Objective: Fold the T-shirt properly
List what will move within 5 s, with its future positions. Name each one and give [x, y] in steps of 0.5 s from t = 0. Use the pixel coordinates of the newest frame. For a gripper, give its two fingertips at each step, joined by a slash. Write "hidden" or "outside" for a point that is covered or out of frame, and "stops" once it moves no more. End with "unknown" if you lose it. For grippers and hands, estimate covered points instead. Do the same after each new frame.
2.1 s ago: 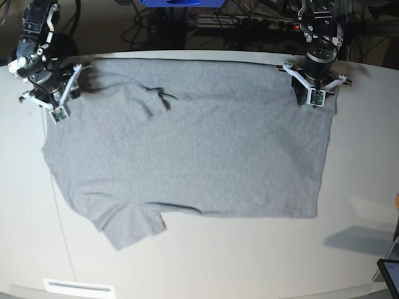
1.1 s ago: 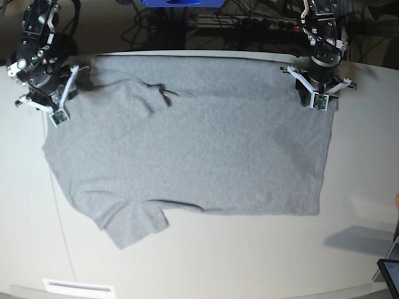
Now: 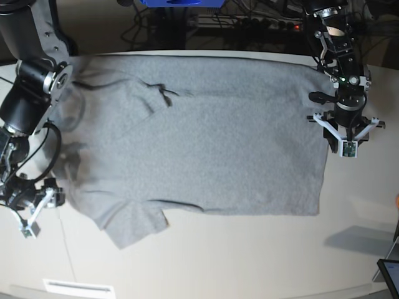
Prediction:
robot's left gripper: [346, 147]/[333, 146] [354, 142]/[342, 141] [353, 140]/[341, 139] [353, 140]/[341, 140] [350, 152]/[338, 152] [346, 181]/[326, 192] [325, 199]/[305, 207] [317, 203]/[298, 212] [305, 204]/[301, 205] [304, 203]/[303, 203] [310, 199]/[310, 199]
robot's right gripper: [58, 199]/[42, 200] [70, 196]/[54, 190] [70, 193]/[53, 188] [83, 196]/[66, 191] [80, 190]/[77, 189] [79, 188]/[78, 188] [79, 188]/[78, 188] [79, 188]/[78, 187] [79, 188]/[78, 187] [73, 194]/[72, 193] [72, 192]/[71, 192]

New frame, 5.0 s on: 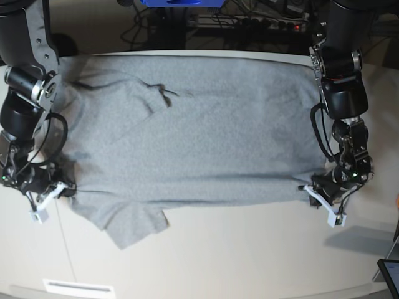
grey T-shirt: [185, 136] [183, 132] [182, 127] [181, 123] [181, 120] [181, 119] stops
robot's left gripper: [310, 199]/[310, 199] [314, 193]/[313, 193] [312, 181]/[311, 180] [313, 178]/[312, 177] [311, 163]/[310, 162] [308, 150]/[307, 150] [318, 152]/[307, 148] [318, 143]/[306, 138] [316, 148]/[304, 144] [326, 144]/[314, 140] [338, 144]/[326, 141]
robot's right gripper: [72, 192]/[71, 192] [58, 187]/[57, 187] [61, 180]/[60, 180] [58, 167]/[57, 167] [60, 155]/[59, 156] [65, 152]/[64, 153] [66, 152]/[64, 152] [65, 149]/[64, 149] [65, 147]/[64, 148] [50, 146]/[39, 147] [59, 187]/[47, 191]

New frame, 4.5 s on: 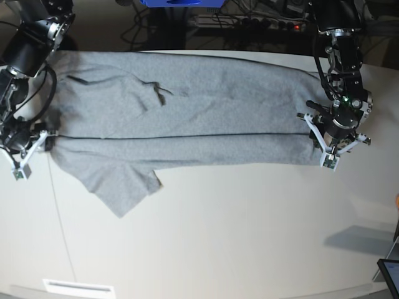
robot's left gripper: [326, 144]/[314, 140] [338, 144]/[326, 141] [353, 138]/[341, 136] [353, 137]/[341, 134] stops
robot's right gripper: [50, 146]/[39, 147] [59, 187]/[47, 191] [115, 201]/[100, 205] [132, 202]/[118, 205] [115, 216]/[100, 220] [117, 205]/[103, 207] [127, 204]/[116, 206] [119, 201]/[119, 202] [110, 199]/[110, 199] [86, 181]/[85, 182] [76, 164]/[76, 165]

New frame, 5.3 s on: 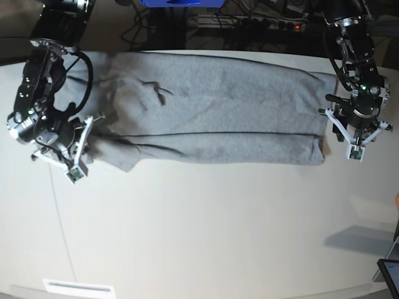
robot's left gripper: [350, 137]/[338, 134] [350, 137]/[338, 134] [347, 133]/[336, 131] [336, 132]/[325, 128] [330, 131]/[319, 128] [328, 127]/[316, 123] [324, 127]/[313, 123] [325, 127]/[314, 123] [326, 128]/[315, 124] [326, 128]/[315, 124] [323, 152]/[310, 148]
robot's right gripper: [84, 150]/[84, 150] [89, 129]/[88, 129] [97, 112]/[96, 112] [98, 102]/[97, 102] [96, 94]/[95, 95] [103, 88]/[102, 88] [108, 86]/[108, 86] [107, 83]/[107, 83] [111, 75]/[111, 75] [106, 82]/[100, 81] [73, 118]/[67, 117]

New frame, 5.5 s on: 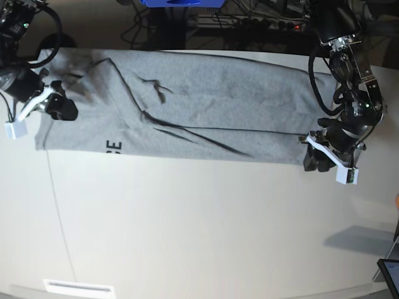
robot's left gripper: [315, 165]/[303, 164] [341, 152]/[328, 156] [330, 151]/[316, 155] [323, 153]/[310, 158] [319, 156]/[313, 158] [307, 157]/[307, 157] [308, 149]/[308, 149] [305, 134]/[304, 133] [308, 125]/[307, 125] [315, 116]/[314, 116] [324, 122]/[316, 114]
robot's right gripper: [73, 117]/[67, 117] [73, 117]/[67, 116] [76, 116]/[70, 115] [76, 115]/[70, 115] [76, 115]/[70, 115] [76, 115]/[70, 115] [75, 113]/[70, 112] [77, 114]/[71, 113] [80, 114]/[74, 112] stops

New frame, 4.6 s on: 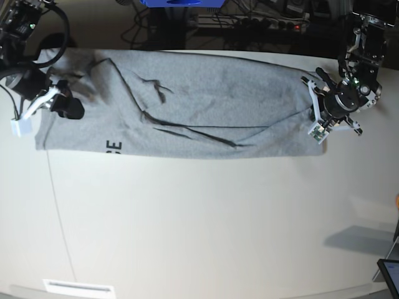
grey T-shirt: [183, 104] [183, 104] [183, 104] [183, 104] [183, 104] [183, 103] [183, 103] [183, 103] [183, 106] [184, 120] [183, 126]
robot's left gripper: [313, 115]/[313, 114] [318, 127]/[310, 118] [314, 131]/[304, 125] [304, 141]/[304, 141] [287, 129]/[287, 129] [295, 122]/[295, 122] [306, 112]/[301, 109] [305, 121]/[290, 114] [299, 108]/[285, 103] [302, 127]/[288, 122] [308, 129]/[294, 123]
robot's right gripper: [79, 116]/[74, 114] [80, 117]/[74, 116] [80, 118]/[74, 117] [80, 118]/[74, 117] [80, 118]/[74, 117] [80, 118]/[74, 117] [90, 121]/[82, 122] [112, 100]/[99, 105] [103, 95]/[91, 99] [107, 116]/[94, 121] [98, 127]/[85, 132]

